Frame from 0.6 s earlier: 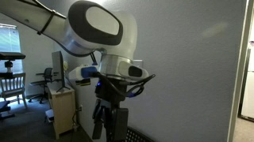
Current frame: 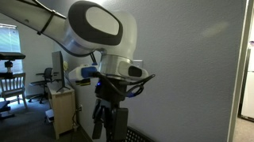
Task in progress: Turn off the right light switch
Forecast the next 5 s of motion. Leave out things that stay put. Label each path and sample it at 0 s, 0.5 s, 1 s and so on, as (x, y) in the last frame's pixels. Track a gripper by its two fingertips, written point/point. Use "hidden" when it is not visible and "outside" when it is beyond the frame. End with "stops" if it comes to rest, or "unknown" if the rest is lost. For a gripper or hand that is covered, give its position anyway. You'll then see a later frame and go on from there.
gripper: outside/(96, 140) outside/(96, 137) (125, 139)/(103, 132) (145, 120)/(120, 125) (148, 114)/(124, 120) (145, 97)/(126, 105) (142, 81)/(129, 90) (141, 78)/(130, 87) (136, 75)/(128, 83) (130, 64)/(126, 72) (135, 67)/(133, 74)

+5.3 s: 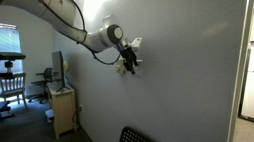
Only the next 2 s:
gripper: (137, 66)/(134, 74) (138, 66)/(132, 74) (139, 74)/(131, 81) (138, 77)/(130, 84) (137, 78)/(129, 83)

